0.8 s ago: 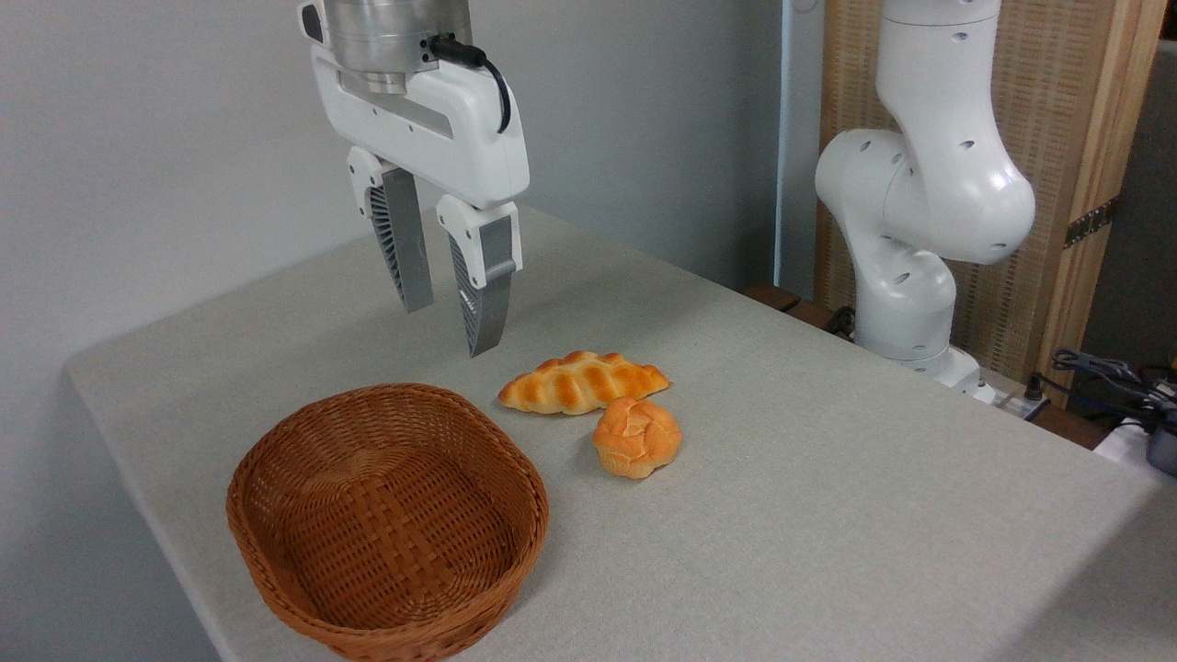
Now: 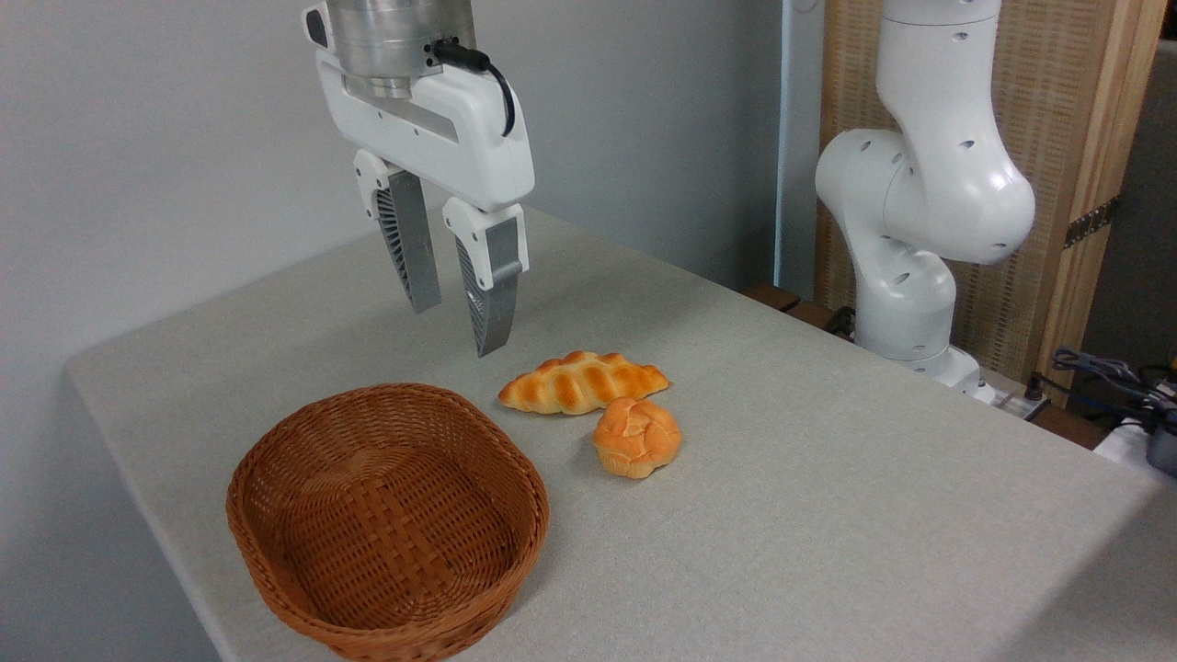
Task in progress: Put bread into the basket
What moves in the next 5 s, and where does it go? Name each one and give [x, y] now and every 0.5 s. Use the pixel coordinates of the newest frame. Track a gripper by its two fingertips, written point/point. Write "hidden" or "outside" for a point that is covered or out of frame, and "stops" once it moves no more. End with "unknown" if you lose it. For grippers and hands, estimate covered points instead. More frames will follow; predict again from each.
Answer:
round orange bread roll: [636, 438] [636, 438] [636, 438] [636, 438] [636, 438] [636, 438] [637, 440] [638, 441] [598, 400] [506, 407] [403, 427]
robot gripper: [427, 309]/[491, 351] [496, 302]/[557, 343] [556, 333]/[610, 373] [602, 382]/[647, 423] [612, 405]/[657, 448] [619, 420]/[660, 461] [623, 424]/[655, 455] [625, 427]/[653, 452] [584, 381]/[613, 407] [494, 385]/[524, 414] [395, 404]/[426, 437]

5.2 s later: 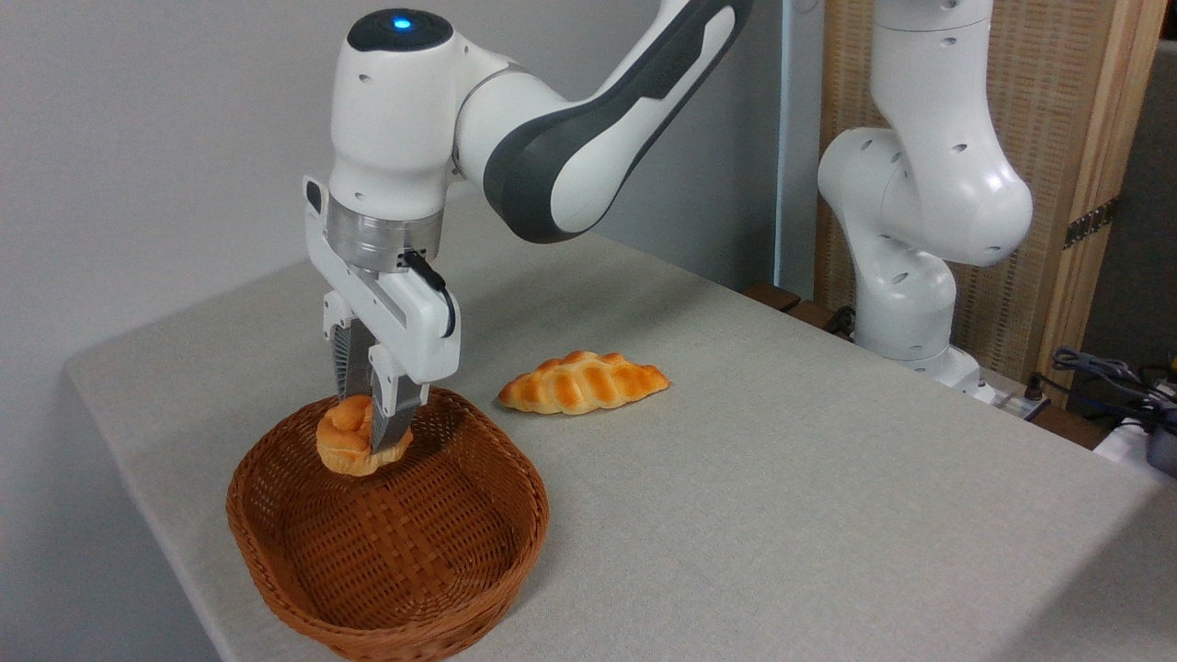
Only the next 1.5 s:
round orange bread roll: [362, 436] [364, 446] [369, 460] [370, 462]
robot gripper: [355, 412]/[386, 447] [353, 412]/[390, 454] [346, 398]/[395, 453] [342, 383]/[394, 440]

